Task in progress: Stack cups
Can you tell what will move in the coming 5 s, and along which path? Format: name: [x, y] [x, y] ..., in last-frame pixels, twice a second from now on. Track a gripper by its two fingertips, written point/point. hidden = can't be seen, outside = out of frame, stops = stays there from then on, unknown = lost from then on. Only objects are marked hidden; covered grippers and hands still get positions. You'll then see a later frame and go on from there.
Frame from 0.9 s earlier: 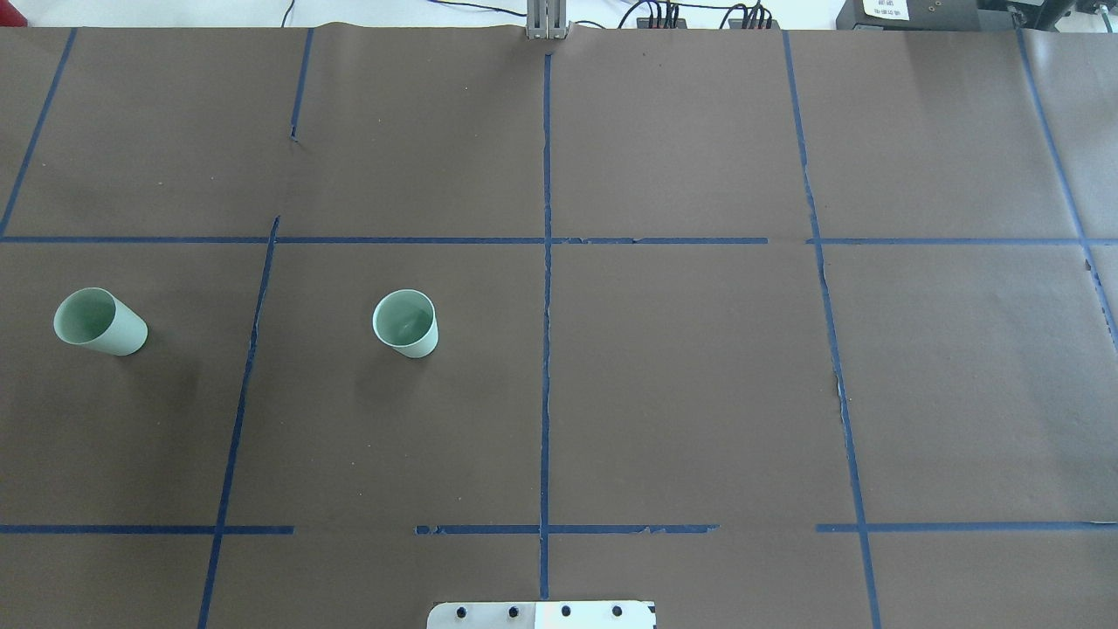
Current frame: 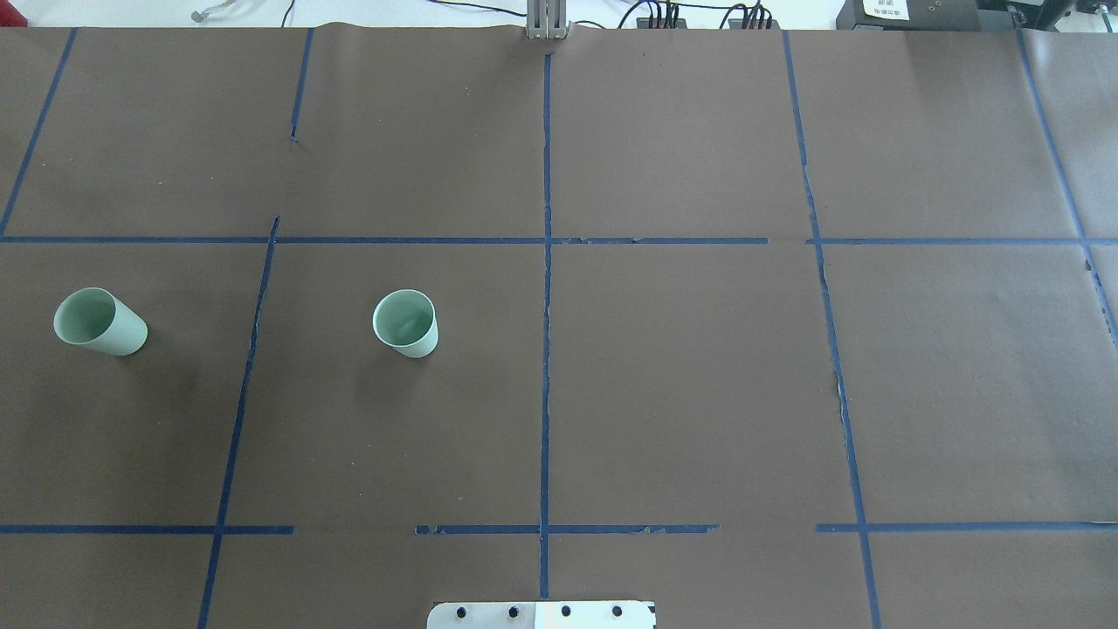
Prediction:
pale green cup: [100, 323] [100, 323] [100, 323] [100, 323] [100, 323] [96, 310] [87, 254] [151, 230] [281, 256] [371, 276] [388, 289]
robot's left gripper: outside outside outside/[32, 283] [15, 322]/[81, 314] [45, 329]/[105, 323] [82, 324]/[86, 324] [46, 264]/[49, 264] [161, 234]/[164, 234] [303, 283]/[306, 282] [345, 292]/[348, 291] [365, 305]/[367, 305]

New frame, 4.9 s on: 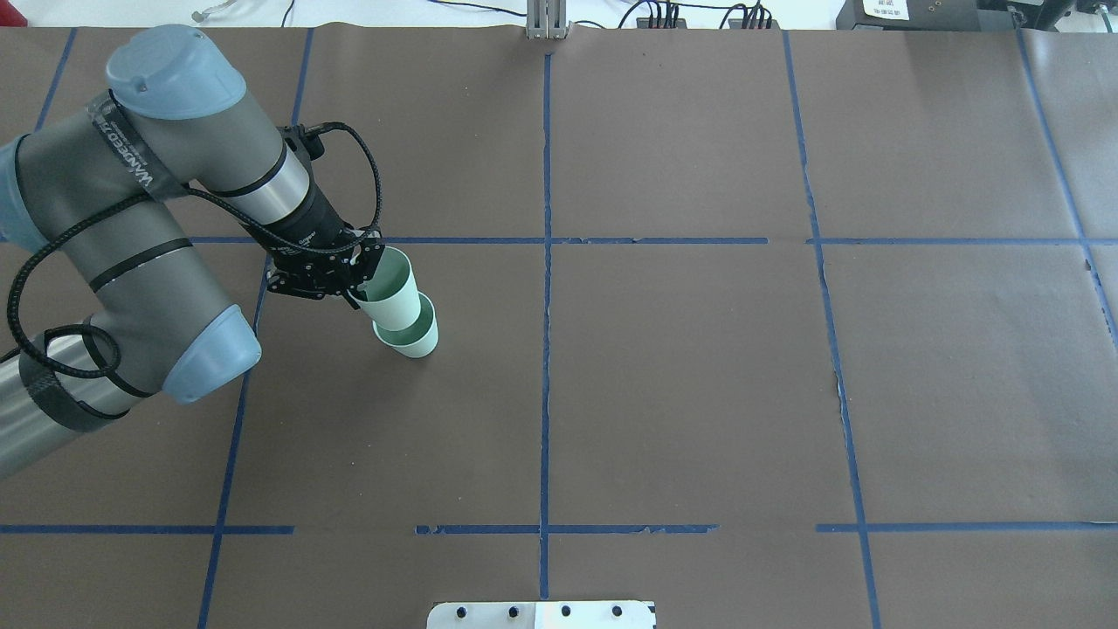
pale green cup: [386, 287] [394, 295] [400, 308] [403, 318] stops
robot's left gripper: [361, 302]/[363, 301] [367, 307]/[369, 307] [341, 305]/[387, 287] [217, 201]/[289, 173] outside/[78, 140] outside outside outside outside outside outside

